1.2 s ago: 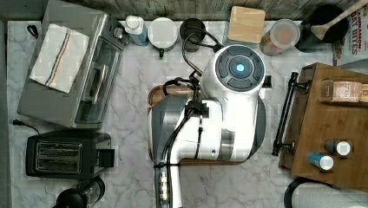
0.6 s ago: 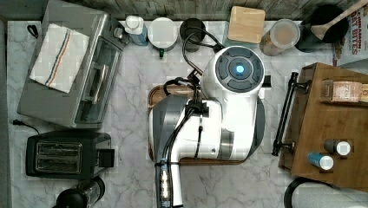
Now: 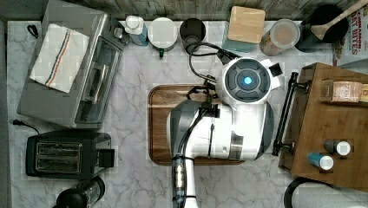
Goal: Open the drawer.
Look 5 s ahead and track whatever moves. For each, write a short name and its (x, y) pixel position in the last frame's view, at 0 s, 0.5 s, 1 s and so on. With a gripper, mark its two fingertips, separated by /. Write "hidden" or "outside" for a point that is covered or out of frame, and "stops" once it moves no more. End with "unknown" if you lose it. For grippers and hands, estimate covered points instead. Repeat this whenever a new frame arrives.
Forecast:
wooden drawer with black handle: (324, 122) (324, 122) (324, 122) (324, 122) (324, 122) (324, 122) (324, 122) (324, 122) (324, 122) (322, 122) (315, 121)
gripper: (244, 96)/(217, 85) (275, 98)/(249, 86) (300, 108)/(275, 97) (306, 115)/(281, 103) (305, 109)/(281, 98) (303, 110)/(278, 100) (299, 112)/(275, 103) (294, 109)/(271, 99) (288, 111)/(265, 105) (287, 112)/(264, 106) (279, 110)/(257, 104)

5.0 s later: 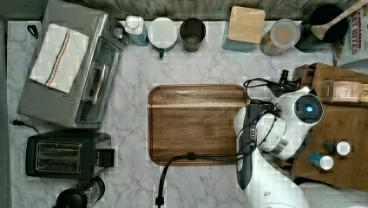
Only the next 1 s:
wooden drawer with black handle: (315, 121) (303, 118) (284, 113)
gripper: (279, 110)/(257, 104) (267, 107)/(246, 98) (247, 102)/(226, 94)

